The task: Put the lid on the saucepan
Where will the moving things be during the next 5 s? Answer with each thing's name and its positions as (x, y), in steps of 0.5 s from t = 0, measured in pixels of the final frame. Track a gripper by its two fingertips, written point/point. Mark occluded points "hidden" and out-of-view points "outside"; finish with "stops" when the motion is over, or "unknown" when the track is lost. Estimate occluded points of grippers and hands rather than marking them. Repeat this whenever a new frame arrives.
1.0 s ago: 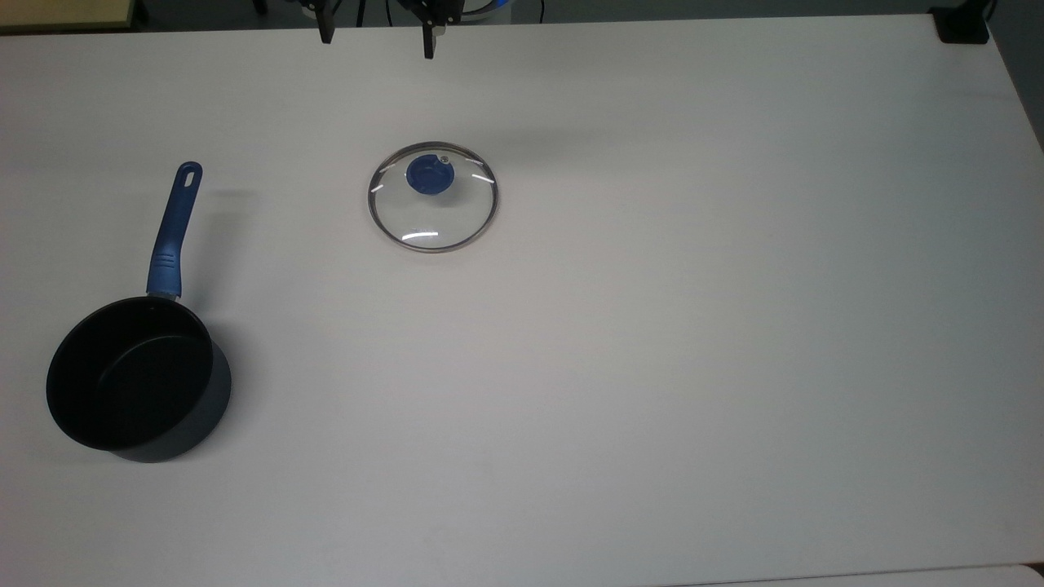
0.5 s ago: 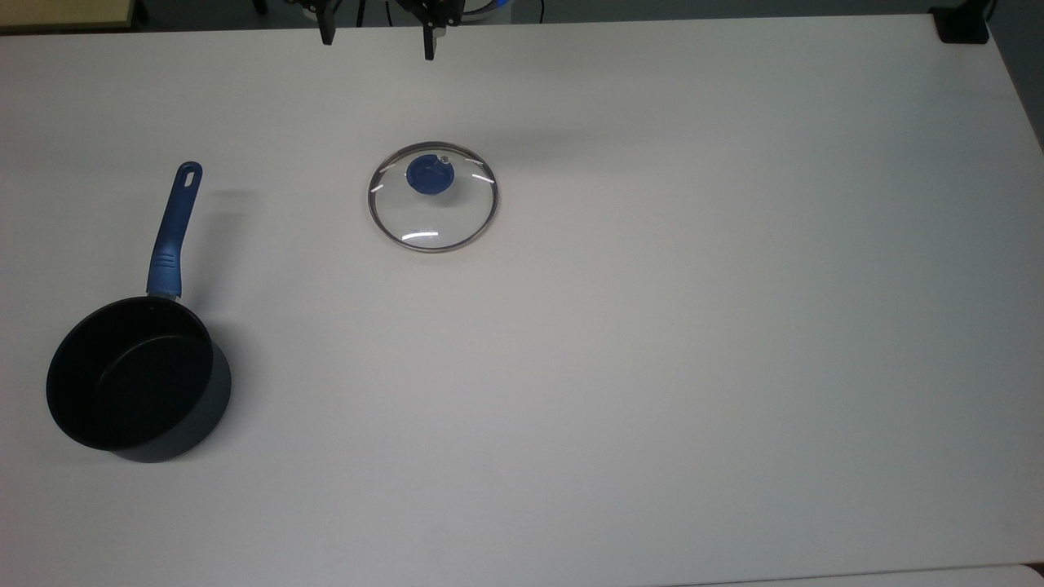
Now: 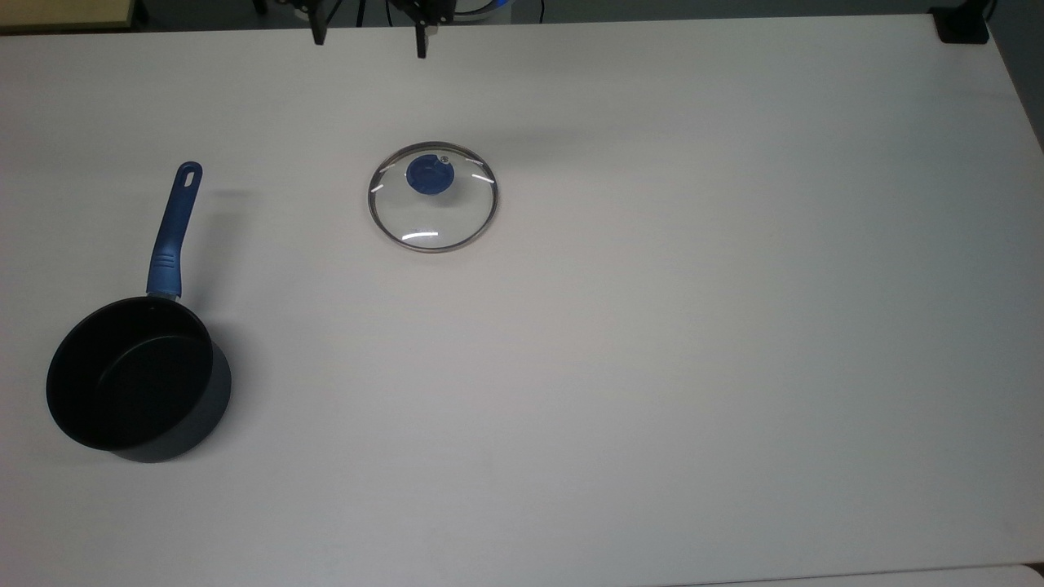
glass lid with blue knob: (432, 196) (432, 196) (432, 196) (432, 196) (432, 196) (432, 196) (418, 194) (352, 187) (248, 199) (144, 265) (85, 314)
gripper: (324, 40)/(416, 50) (270, 21)/(357, 23) (311, 66)/(381, 84) (384, 142)/(442, 171) (408, 165)/(464, 194) (412, 177)/(467, 204) (419, 189)/(451, 205) (364, 184)/(394, 202) (245, 175)/(271, 199) (149, 250)/(165, 279) (84, 306)/(90, 336)

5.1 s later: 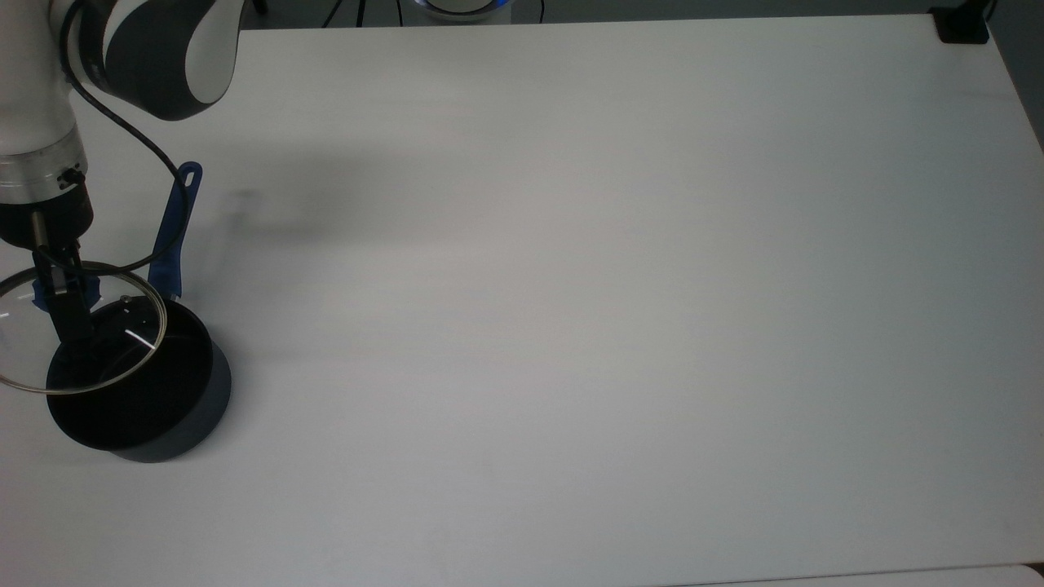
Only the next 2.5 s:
glass lid with blue knob: (72, 326) (113, 350) (124, 365) stops
gripper: (79, 310)/(83, 341) (123, 335)/(122, 367) (131, 350)/(127, 384) (152, 336)/(147, 399) (153, 287)/(155, 351) (148, 117)/(178, 175)

